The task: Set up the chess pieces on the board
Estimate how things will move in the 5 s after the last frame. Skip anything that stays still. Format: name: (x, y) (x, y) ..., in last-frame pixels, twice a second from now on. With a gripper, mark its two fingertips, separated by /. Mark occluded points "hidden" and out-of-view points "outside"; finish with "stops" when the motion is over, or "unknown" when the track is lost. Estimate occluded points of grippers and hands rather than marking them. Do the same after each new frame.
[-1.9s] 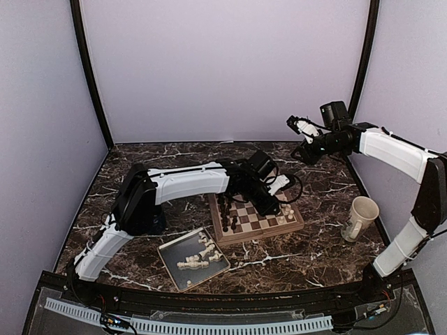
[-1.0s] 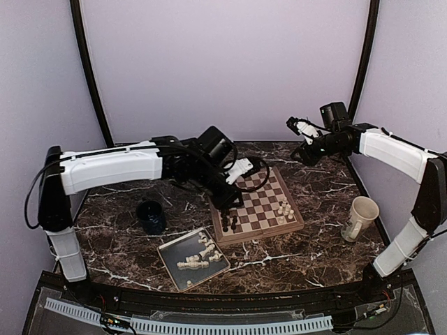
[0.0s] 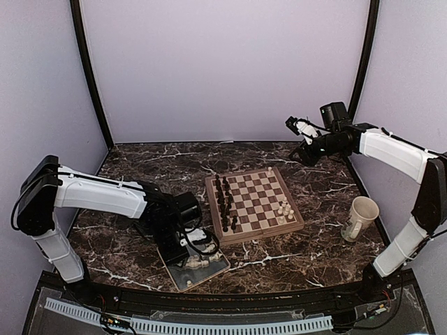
tall white chess piece: (186, 265) hidden hidden (205, 239) (211, 229) (214, 217) (215, 215) (226, 200) (251, 180) (273, 180) hidden
robot's left gripper: (179, 262)/(183, 269) (182, 266)/(184, 270) (183, 265)/(185, 269) (189, 254)/(191, 258) (199, 239)/(201, 242) (207, 228)/(210, 230) (208, 227)/(211, 230) (209, 228)/(212, 230) (209, 229)/(212, 232) (209, 231)/(213, 234) (210, 232)/(214, 235)
robot's right gripper: (290, 157)/(297, 150) (289, 157)/(296, 150) (288, 160)/(294, 153) (278, 162)/(283, 156) (247, 193)/(250, 190) (224, 203)/(225, 202) (219, 211)/(219, 210) (220, 210)/(220, 209) (260, 168)/(261, 167) (275, 182)/(277, 181) (278, 183)/(280, 181)

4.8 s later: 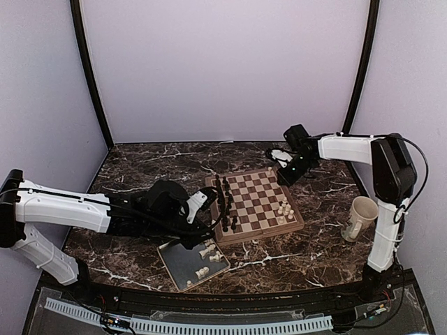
white chess piece: hidden hidden hidden (229, 209) (241, 207) hidden hidden hidden hidden (253, 184) (256, 178)
robot's left gripper: (210, 231)/(213, 234) (210, 233)/(214, 235) (214, 232)/(217, 235) (225, 218)/(228, 219) (238, 217)/(239, 217) (240, 222)/(240, 221) (238, 226)/(239, 224) (238, 224)/(239, 222) (232, 218)/(235, 211) (221, 176)/(226, 181) (244, 165)/(251, 178)
robot's right gripper: (279, 183)/(281, 181) (276, 183)/(279, 181) (276, 177)/(283, 172) (273, 183)/(273, 173) (256, 215)/(253, 200) (250, 222)/(245, 208) (248, 218)/(246, 214) (244, 219)/(241, 210) (246, 218)/(244, 213) (257, 191)/(257, 187) (255, 185)/(255, 182)

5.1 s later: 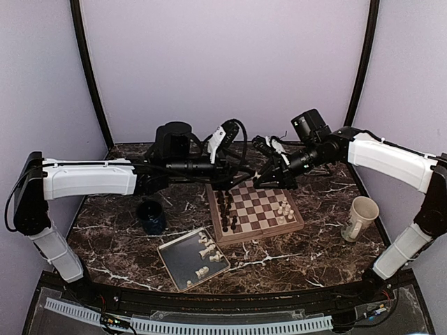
white chess piece: (257, 177) (259, 175) (264, 172) (271, 175) (276, 187) (276, 196) (279, 197) (280, 197) (281, 198) (280, 196) (278, 189)
robot's left gripper: (247, 162)/(254, 174) (253, 167)/(256, 174) (260, 168)/(262, 171) (267, 165)/(269, 168) (272, 182)/(275, 185) (271, 192)/(273, 195) (274, 190)/(276, 193) (276, 190)/(278, 193) (278, 192)/(281, 195) (277, 189)/(279, 192) (275, 186)/(278, 190)
robot's right gripper: (255, 185)/(255, 182) (258, 182)/(257, 179) (261, 181)/(261, 178) (286, 173)/(288, 165) (304, 167)/(309, 160) (304, 169)/(308, 162) stops

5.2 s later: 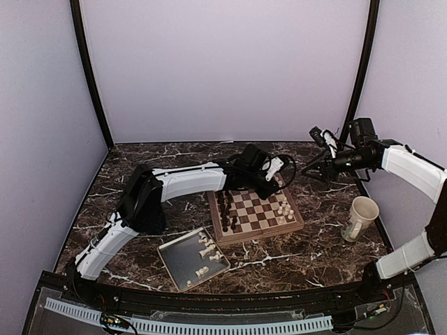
tall white chess piece: (207, 251) (207, 251) (207, 251) (207, 251) (207, 251) (206, 250) (207, 245) (222, 219) (232, 201) (234, 199) (242, 193)
robot's left gripper: (274, 186)/(278, 191) (269, 190)/(275, 197) (227, 180)/(235, 188) (200, 240)/(207, 249) (199, 249)/(206, 256) (200, 253)/(204, 257) (193, 251)/(196, 255) (216, 215)/(219, 219) (228, 206)/(232, 210) (230, 204)/(234, 208) (222, 198)/(235, 209)
robot's right gripper: (303, 172)/(307, 166) (303, 172)/(307, 166) (303, 173)/(307, 166) (303, 174)/(307, 167) (303, 174)/(307, 167) (303, 174)/(307, 167) (300, 168)/(304, 162) (261, 179)/(262, 175) (238, 192)/(238, 190) (235, 196)/(235, 195) (242, 191)/(243, 190)

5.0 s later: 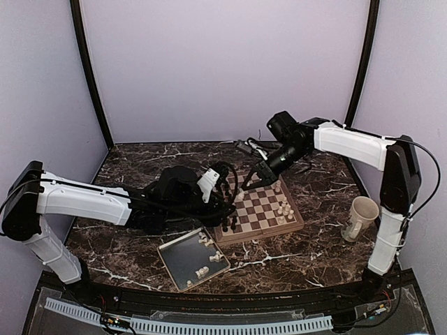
tall white chess piece: (242, 193) (273, 181) (279, 186) (281, 192) (281, 193) (281, 193) hidden hidden hidden hidden hidden
robot's left gripper: (222, 199)/(234, 209) (219, 202)/(232, 211) (219, 204)/(232, 213) (220, 205)/(232, 213) (220, 205)/(232, 214) (221, 206)/(233, 215) (222, 207)/(234, 216) stops
robot's right gripper: (244, 188)/(245, 187) (272, 177)/(274, 175) (277, 184)/(280, 182) (280, 190)/(282, 188) (279, 193)/(282, 189) (282, 185)/(288, 179) (281, 204)/(283, 200) (279, 209)/(281, 203) (279, 211)/(281, 205) stops

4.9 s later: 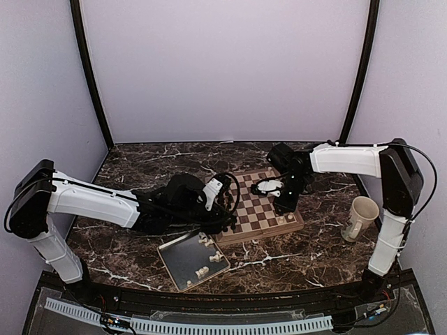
white chess knight: (202, 271) (202, 271) (202, 271) hidden hidden hidden (235, 201) (235, 201) (255, 181) (268, 176) (272, 176)
robot's left gripper: (223, 210)/(234, 218) (211, 222)/(221, 230) (193, 262)/(202, 272) (194, 269)/(200, 276) (197, 261)/(200, 265) (226, 220)/(230, 223) (231, 204)/(235, 207) (232, 205)/(237, 208) (220, 205)/(233, 214) (217, 207)/(229, 216) (217, 208)/(229, 216)
robot's right gripper: (278, 213)/(279, 208) (270, 197)/(273, 190) (269, 189)/(272, 181) (270, 188)/(273, 180) (268, 179)/(273, 171) (246, 187)/(248, 184) (240, 200)/(240, 198) (238, 202)/(238, 202) (256, 180)/(257, 179) (269, 171)/(270, 170) (273, 175)/(274, 173)

